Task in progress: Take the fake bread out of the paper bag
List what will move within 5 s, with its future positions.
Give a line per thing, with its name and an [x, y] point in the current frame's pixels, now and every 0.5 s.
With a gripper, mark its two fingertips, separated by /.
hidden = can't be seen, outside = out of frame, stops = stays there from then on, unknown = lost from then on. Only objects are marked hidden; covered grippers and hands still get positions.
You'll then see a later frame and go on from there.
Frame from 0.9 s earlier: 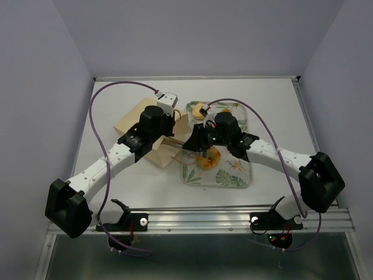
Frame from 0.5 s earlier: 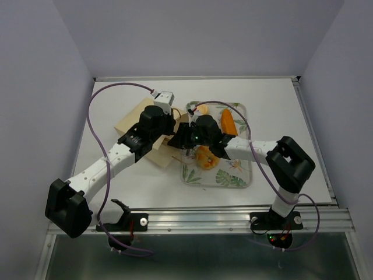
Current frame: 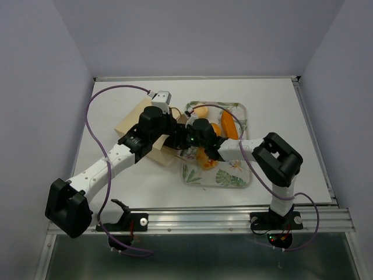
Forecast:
paper bag: [151, 132] [148, 134] [145, 136] [145, 137] [147, 135] [147, 133] [146, 131] [146, 124] [134, 125] [156, 116] [163, 108]
oval orange bread roll: hidden hidden hidden hidden hidden [187, 133] [219, 136] [227, 142] stops
metal tongs: hidden hidden hidden [163, 150] [183, 149] [208, 148] [234, 155] [241, 157] [238, 143] [234, 130] [235, 125]
robot's left gripper: [176, 120]/[176, 120] [176, 122]/[176, 122] [173, 124]/[173, 124] [172, 126]/[172, 126] [170, 123]/[170, 123] [170, 122]/[170, 122] [164, 116]/[164, 116] [159, 103]/[159, 103] [134, 107]/[134, 107] [145, 92]/[145, 92] [154, 93]/[154, 93]
robot's right gripper: [162, 144]/[168, 144] [157, 150]/[163, 150] [157, 154]/[159, 153] [162, 150]/[164, 149] [189, 144]/[191, 143] [207, 149]/[210, 148] [239, 156]/[242, 157] [241, 156]/[251, 157] [241, 140]/[251, 142] [235, 129]/[244, 130] [235, 125]/[244, 127]

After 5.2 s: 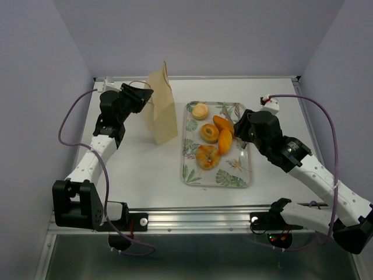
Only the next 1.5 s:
metal tongs: [236, 124] [249, 117] [274, 114] [276, 123]
robot's left gripper: [149, 95]/[152, 90] [135, 88]/[146, 75] [100, 103]/[116, 88] [91, 110]/[107, 94]
robot's right gripper: [236, 124]/[245, 126] [250, 116]/[259, 119] [278, 108]/[288, 111] [273, 121]/[290, 126]

